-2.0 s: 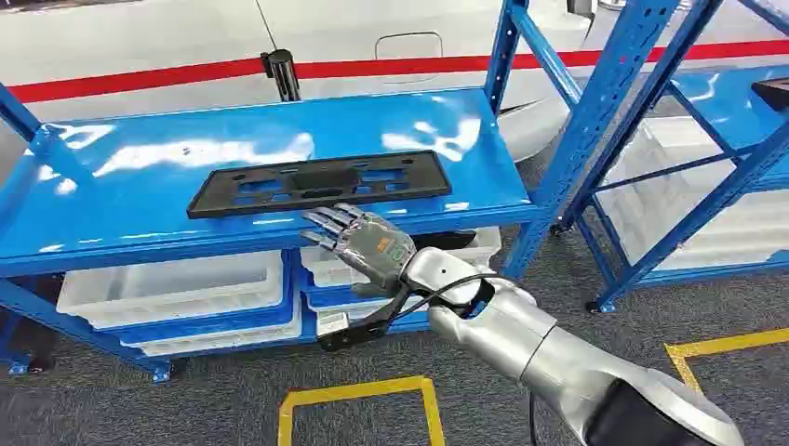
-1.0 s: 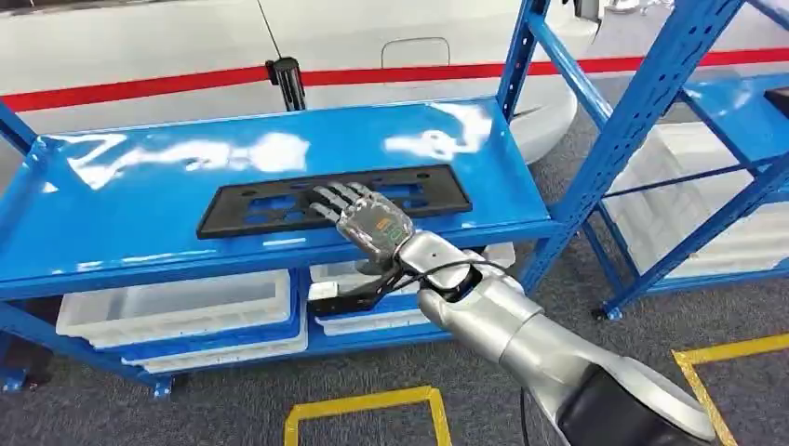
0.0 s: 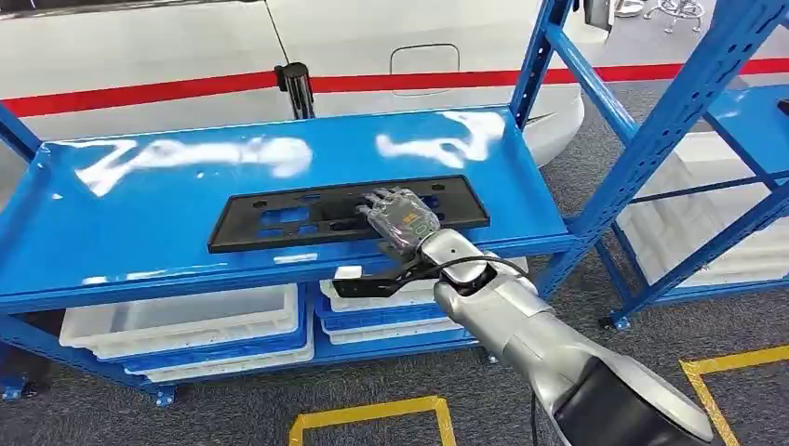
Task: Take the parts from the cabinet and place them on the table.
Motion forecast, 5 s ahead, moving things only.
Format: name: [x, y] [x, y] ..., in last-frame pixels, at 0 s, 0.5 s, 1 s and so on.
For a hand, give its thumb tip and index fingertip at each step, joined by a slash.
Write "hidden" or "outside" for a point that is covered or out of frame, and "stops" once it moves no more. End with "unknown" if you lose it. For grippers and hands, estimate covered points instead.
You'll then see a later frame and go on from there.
black license plate holder: [349, 213] [349, 200] [349, 187] [349, 199] [349, 226] [349, 243] [351, 244] [345, 243] [342, 244] [345, 245] [347, 238]
right robot hand: [380, 244]/[359, 208] [394, 232]/[375, 196] [407, 220]/[392, 184] [412, 231]/[397, 195] [409, 258]/[395, 223] [409, 274]/[394, 240] [410, 276]/[395, 241] [408, 276]/[389, 240] [406, 276]/[386, 240] [406, 278]/[387, 243] [410, 274]/[391, 237]

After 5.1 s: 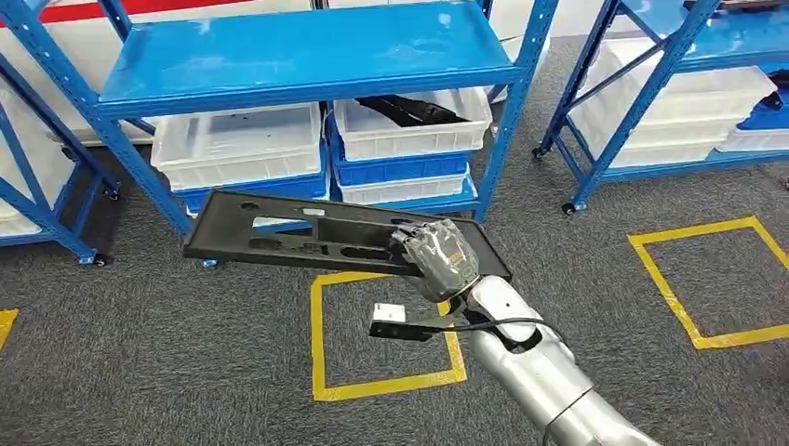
black license plate holder: [348, 237] [351, 234] [356, 232] [362, 229] [370, 232] [413, 230] [459, 243] [467, 250] [472, 256] [471, 243] [470, 221]
right robot hand: [411, 274]/[392, 235] [415, 274]/[398, 237] [419, 271]/[403, 234] [422, 269]/[407, 231] [430, 275]/[412, 238] [466, 280]/[452, 243] [508, 302]/[497, 259] [516, 311]/[505, 267] [521, 318]/[512, 275] [519, 305]/[511, 264] [514, 280]/[508, 239]

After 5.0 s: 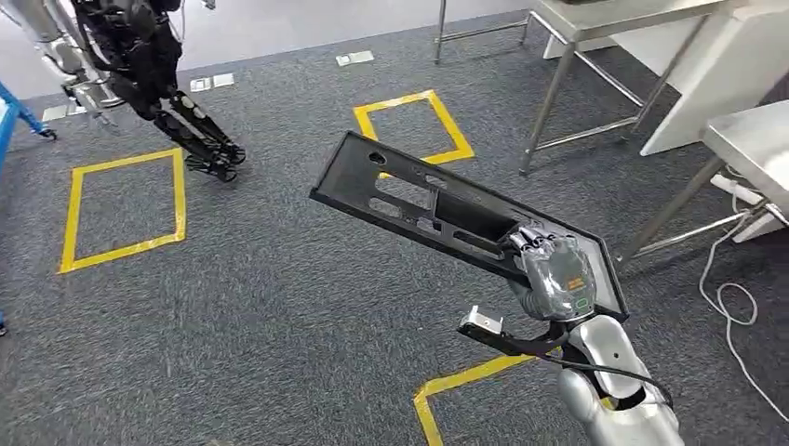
black license plate holder: [470, 221] [464, 214] [449, 207] stops
right robot hand: [514, 280]/[508, 239] [513, 274]/[503, 230] [507, 269]/[491, 222] [504, 269]/[487, 221] [501, 268]/[483, 219] [499, 268]/[482, 219] [502, 271]/[484, 222] [504, 273]/[485, 224] [505, 274]/[485, 226] [504, 273]/[484, 225] [501, 269]/[482, 219]

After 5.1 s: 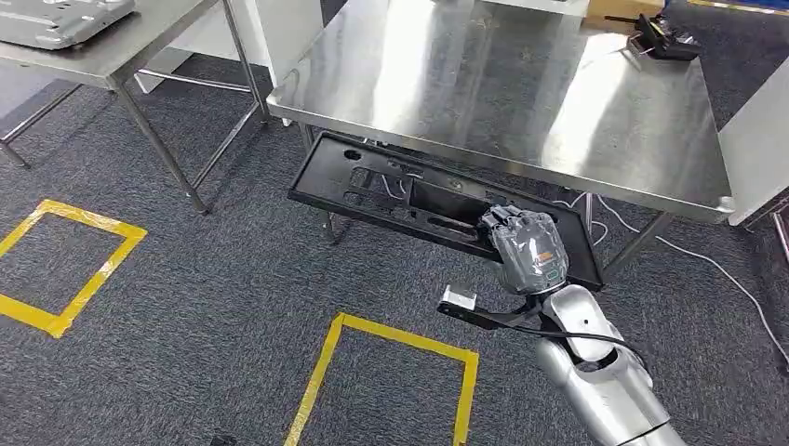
black license plate holder: [445, 207] [443, 202] [443, 199] [440, 198] [431, 204] [438, 209] [442, 200] [445, 190] [445, 189] [437, 211] [419, 222]
right robot hand: [501, 269]/[482, 218] [499, 262]/[481, 213] [497, 257]/[479, 209] [492, 252]/[474, 206] [483, 253]/[464, 209] [487, 256]/[467, 212] [489, 242]/[468, 198] [488, 229]/[468, 186] [486, 227]/[466, 186] [478, 244]/[458, 203] [462, 251]/[442, 203]

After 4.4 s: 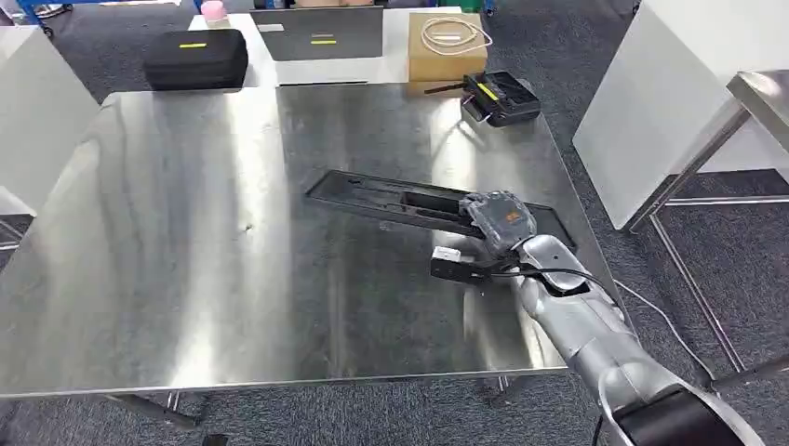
black license plate holder: [440, 208] [423, 220] [405, 231] [396, 230] [400, 210] [405, 190] [418, 167] [434, 143] [449, 119] [450, 82] [441, 63]
right robot hand: [481, 243]/[461, 203] [465, 250]/[445, 203] [450, 257]/[430, 202] [439, 258]/[425, 199] [437, 249]/[436, 191] [436, 241]/[447, 184] [461, 234]/[481, 180] [494, 227]/[521, 176] [526, 221]/[562, 173] [585, 281]/[624, 240] [586, 367]/[618, 326]

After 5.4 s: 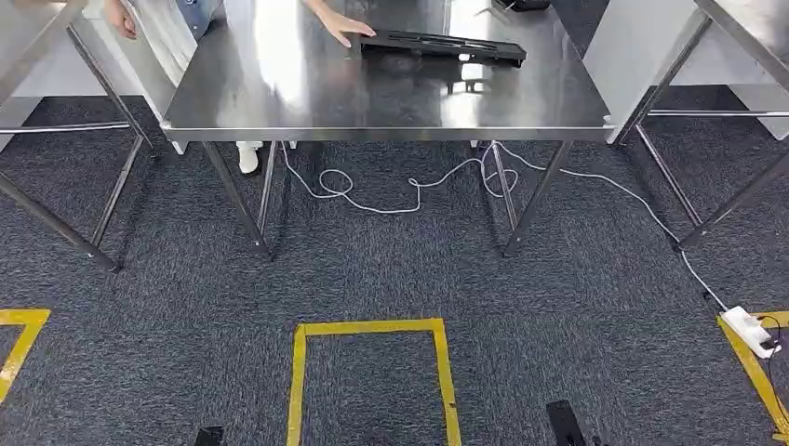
black license plate holder: [443, 47] [339, 34] [256, 25] hidden hidden hidden hidden hidden hidden hidden hidden
left hand of person in white skirt: [134, 30]/[128, 38] [73, 77]/[64, 83] [23, 115]/[12, 120] outside outside outside outside outside outside outside outside
left hand of person in white T-shirt: outside outside outside outside outside outside outside [690, 169]/[684, 176] [640, 142]/[635, 149] [554, 107]/[548, 115] [482, 82]/[477, 90]
right hand of person in white T-shirt: outside outside outside outside outside outside outside outside [775, 253]/[782, 257] [688, 203]/[695, 207] [608, 159]/[614, 162]

